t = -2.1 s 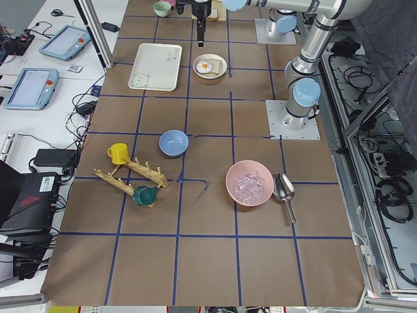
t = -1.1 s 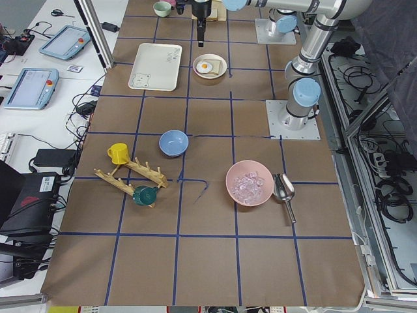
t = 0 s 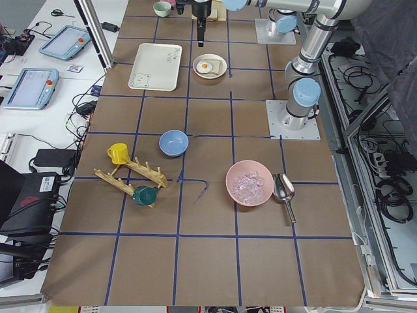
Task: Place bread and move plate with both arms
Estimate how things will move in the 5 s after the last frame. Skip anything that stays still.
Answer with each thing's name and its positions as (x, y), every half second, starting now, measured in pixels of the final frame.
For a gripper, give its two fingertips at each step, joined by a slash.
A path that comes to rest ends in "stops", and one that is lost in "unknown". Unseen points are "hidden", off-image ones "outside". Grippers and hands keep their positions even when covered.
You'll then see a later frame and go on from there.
top bread slice: (208, 13) (208, 13) (208, 13) (208, 13) (208, 13) (208, 13) (208, 13) (208, 13) (207, 13) (201, 13) (192, 17)
robot's right gripper: outside outside outside (208, 5)/outside (212, 18)/(213, 7) (211, 19)/(213, 7) (211, 18)/(212, 9) (211, 16)/(212, 13) (210, 14)/(210, 13) (202, 9)/(202, 7) (196, 14)/(196, 13)

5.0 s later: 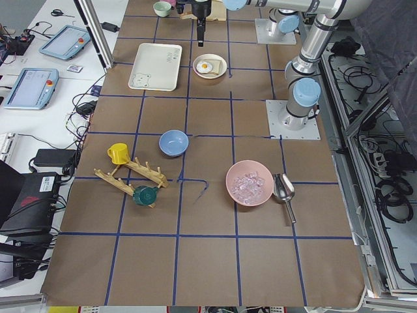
top bread slice: (192, 16) (196, 35) (200, 44) (204, 52) (206, 57) (206, 60) (207, 62) (207, 63) hidden hidden hidden
robot's left gripper: (201, 47)/(201, 34) (201, 47)/(201, 34) (200, 47)/(201, 34) (200, 47)/(201, 34) (200, 47)/(201, 34) (200, 47)/(201, 34) (200, 51)/(200, 37) (202, 69)/(201, 54) (211, 79)/(208, 65) (215, 82)/(211, 70) (216, 81)/(213, 74)
robot's right gripper: (196, 13)/(196, 12) (203, 33)/(203, 33) (208, 48)/(208, 47) (210, 53)/(210, 52) (210, 54)/(211, 53) (210, 56)/(213, 52) (202, 52)/(208, 43) (194, 31)/(197, 20) (192, 2)/outside outside outside

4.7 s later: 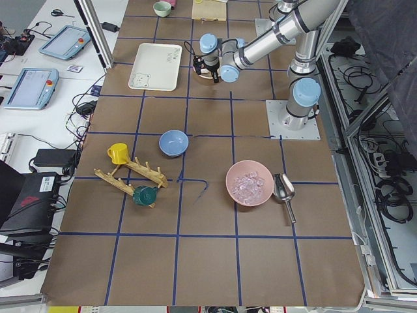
top bread slice: hidden hidden hidden hidden (184, 57) (172, 59) (160, 62) (152, 63) stops
round cream plate: (210, 66) (210, 66) (203, 64) (196, 61) (187, 60) (175, 62) (163, 65) (155, 67) stops
robot's left gripper: (216, 82)/(213, 71) (215, 81)/(214, 75) (213, 78)/(213, 78) (209, 74)/(208, 74) (190, 71)/(190, 70) (166, 70)/(165, 69) (157, 74)/(157, 74) (161, 78)/(161, 77) (165, 77)/(161, 67) (178, 57)/(173, 43) (195, 44)/(192, 30)

